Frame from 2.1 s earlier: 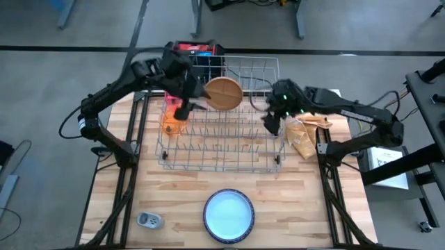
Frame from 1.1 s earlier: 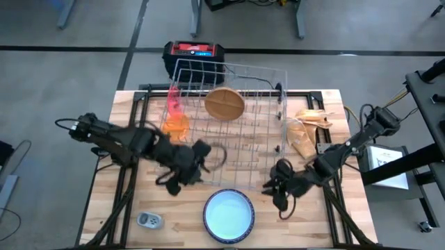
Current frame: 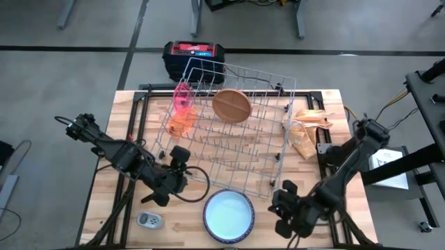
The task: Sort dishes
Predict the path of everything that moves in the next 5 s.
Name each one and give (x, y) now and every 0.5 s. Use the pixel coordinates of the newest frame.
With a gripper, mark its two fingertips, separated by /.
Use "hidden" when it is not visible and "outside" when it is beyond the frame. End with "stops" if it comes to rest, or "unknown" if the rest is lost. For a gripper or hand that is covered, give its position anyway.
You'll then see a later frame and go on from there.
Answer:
wire dish rack: (227, 129) (227, 129) (229, 123) (229, 123) (230, 122) (230, 123) (227, 123) (216, 124) (211, 125) stops
brown divided plate: (232, 106) (232, 106) (232, 99) (233, 99) (234, 99) (233, 99) (230, 100) (212, 101) (192, 104) (195, 103) (197, 103)
pink translucent plate: (182, 98) (182, 98) (181, 94) (183, 94) (184, 94) (183, 95) (179, 98) (162, 107) (158, 113) stops
orange translucent plate: (181, 122) (181, 122) (183, 118) (184, 118) (186, 118) (186, 119) (183, 121) (172, 129) (169, 133) stops
robot's left gripper: (192, 175)/(188, 183) (190, 170)/(187, 178) (188, 165)/(185, 173) (185, 153)/(184, 160) (189, 146)/(188, 153) (189, 158)/(187, 166) (187, 164)/(185, 171) (185, 168)/(183, 175) (180, 153)/(179, 161) (182, 144)/(181, 152) (180, 163)/(179, 171)
robot's right gripper: (268, 209)/(268, 209) (272, 189)/(272, 189) (280, 175)/(280, 175) (283, 172)/(283, 172) (283, 172)/(283, 172) (283, 170)/(283, 170) (283, 170)/(283, 170) (279, 165)/(279, 165) (277, 168)/(277, 168) (275, 175)/(275, 175) (268, 153)/(268, 153)

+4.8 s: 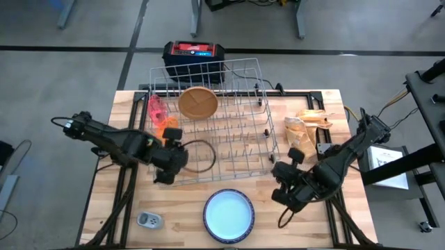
robot's left gripper: (184, 152)/(183, 161) (173, 169)/(172, 177) (168, 162)/(168, 170) (170, 156)/(170, 163) (172, 195)/(171, 203) (168, 193)/(168, 193) (167, 183)/(167, 183) (169, 180)/(169, 180) (166, 182)/(166, 182) (165, 180)/(165, 180) (170, 184)/(170, 184)
robot's right gripper: (271, 170)/(271, 170) (267, 133)/(267, 133) (272, 142)/(272, 142) (270, 142)/(270, 142) (261, 165)/(261, 165) (262, 165)/(262, 165) (266, 164)/(266, 164) (264, 166)/(264, 166) (264, 173)/(264, 173) (264, 175)/(264, 175) (268, 181)/(268, 181)

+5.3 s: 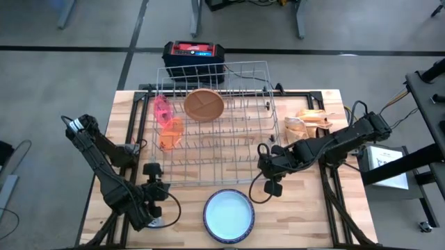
robot's left gripper: (171, 181)/(171, 181) (173, 183)/(173, 183) (174, 182)/(174, 182) (174, 182)/(174, 182) (172, 184)/(172, 184) (183, 190)/(183, 190) (195, 215)/(195, 215) (206, 232)/(206, 232) (213, 221)/(213, 221) (217, 219)/(217, 219) (224, 222)/(224, 222)
robot's right gripper: (267, 177)/(267, 177) (268, 179)/(268, 179) (269, 182)/(269, 182) (267, 178)/(267, 178) (263, 173)/(263, 173) (269, 165)/(269, 165) (271, 207)/(271, 207) (260, 231)/(260, 231) (251, 221)/(253, 219) (248, 218)/(253, 213) (252, 213)/(257, 208)

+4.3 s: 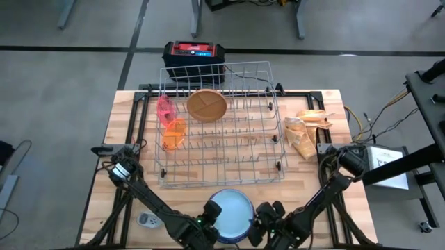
robot's left gripper: (215, 219)/(215, 219) (221, 221)/(221, 221) (226, 223)/(226, 223) (228, 225)/(228, 225) (224, 222)/(224, 222) (219, 218)/(219, 218) (214, 214)/(214, 214) (217, 216)/(217, 216) (217, 217)/(217, 217) (218, 220)/(218, 220) (218, 221)/(218, 221)
robot's right gripper: (249, 219)/(253, 215) (251, 214)/(256, 209) (254, 207)/(258, 204) (257, 202)/(257, 202) (256, 199)/(256, 199) (251, 201)/(251, 200) (246, 197)/(246, 197) (243, 198)/(243, 198) (246, 199)/(246, 199) (244, 201)/(247, 197) (244, 205)/(248, 200)

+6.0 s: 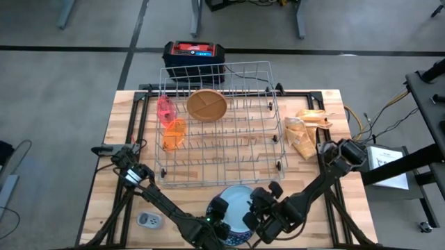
light blue plate: (238, 209) (239, 209) (239, 209) (239, 209) (238, 212) (238, 215) (238, 218) (241, 220) (244, 223) (246, 205) (251, 138)
robot's left gripper: (225, 210)/(225, 210) (225, 210)/(225, 210) (226, 210)/(226, 210) (226, 211)/(226, 211) (226, 212)/(226, 212) (227, 214)/(227, 214) (222, 210)/(222, 210) (223, 209)/(223, 209) (212, 201)/(212, 201) (199, 206)/(199, 206) (176, 171)/(176, 171)
robot's right gripper: (248, 201)/(252, 196) (256, 199)/(262, 194) (254, 198)/(259, 193) (256, 195)/(257, 194) (255, 193)/(255, 193) (253, 196)/(253, 196) (255, 201)/(255, 201) (260, 205)/(260, 204) (261, 203)/(261, 203) (266, 184)/(266, 184) (267, 124)/(267, 124)

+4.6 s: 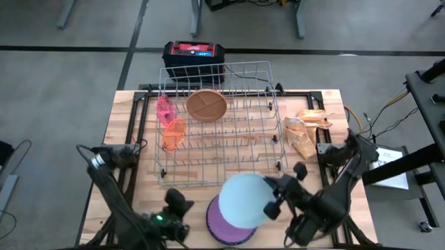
light blue plate: (247, 201) (251, 123) (260, 75) (239, 67) (234, 70) (232, 72) (230, 75) (229, 78) (228, 79) (227, 80) (221, 84)
robot's left gripper: (194, 202)/(194, 202) (172, 162)/(172, 162) (152, 125)/(152, 125) (142, 110)/(142, 110) (145, 114)/(145, 114) (145, 115)/(145, 115) (149, 121)/(149, 121) stops
robot's right gripper: (264, 176)/(264, 176) (270, 109)/(270, 109) (291, 57)/(291, 57) (250, 52)/(250, 52) (240, 57)/(240, 57) (238, 60)/(238, 60) (236, 66)/(236, 66) (235, 68)/(235, 68) (233, 70)/(235, 67) (231, 73)/(234, 66) (227, 78)/(230, 70)

